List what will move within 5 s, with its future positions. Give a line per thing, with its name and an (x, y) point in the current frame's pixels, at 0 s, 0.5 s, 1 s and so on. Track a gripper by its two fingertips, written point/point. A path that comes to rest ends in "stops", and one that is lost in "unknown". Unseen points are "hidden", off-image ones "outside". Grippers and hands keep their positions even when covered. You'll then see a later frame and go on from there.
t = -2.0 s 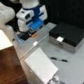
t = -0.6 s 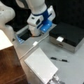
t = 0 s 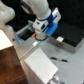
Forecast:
black jewelry box lid with white tab: (68, 32) (68, 32) (68, 32) (68, 32) (68, 32) (68, 32) (68, 32) (68, 32) (68, 32) (68, 31) (69, 28)
gripper: (48, 36)/(56, 28) (52, 39)/(58, 30) (54, 40)/(60, 31) (57, 42)/(62, 32) (58, 44)/(62, 34) (59, 43)/(63, 34) (60, 44)/(63, 34) (60, 43)/(63, 35) (62, 39)/(62, 38) (62, 37)/(62, 36) (62, 31)/(63, 30)

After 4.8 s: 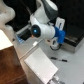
black jewelry box lid with white tab: (69, 30) (70, 27) (72, 23) (73, 21) (75, 20) (75, 18) (76, 17) (77, 17) (77, 16) stops
gripper: (62, 34)/(63, 33) (63, 27)/(64, 26) (67, 21)/(68, 19) (69, 17)/(70, 16) (71, 14)/(72, 12) (73, 11)/(73, 9) (74, 8)/(75, 7) (75, 10)/(76, 2) (75, 10)/outside (76, 10)/outside (73, 10)/outside

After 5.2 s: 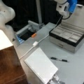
gripper: (71, 10)/outside (64, 13)/(69, 3) (58, 16)/(63, 7) (49, 21)/(54, 13) (41, 24)/(47, 17) (36, 25)/(42, 19) (32, 25)/(39, 20) (30, 25)/(36, 20) (31, 25)/(33, 24) (31, 29)/(31, 29) (33, 31)/(33, 31)

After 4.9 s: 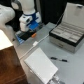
gripper: (33, 31)/(33, 31) (35, 34)/(35, 34) (36, 36)/(36, 36) (37, 39)/(37, 39) (37, 40)/(37, 40) (38, 42)/(38, 42) (39, 43)/(39, 43) (38, 43)/(38, 43) (37, 39)/(37, 39) (36, 36)/(36, 36) (34, 32)/(34, 32)

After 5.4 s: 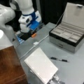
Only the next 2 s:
gripper: (33, 32)/(36, 30) (33, 31)/(39, 26) (37, 31)/(44, 25) (40, 31)/(47, 24) (40, 29)/(47, 22)

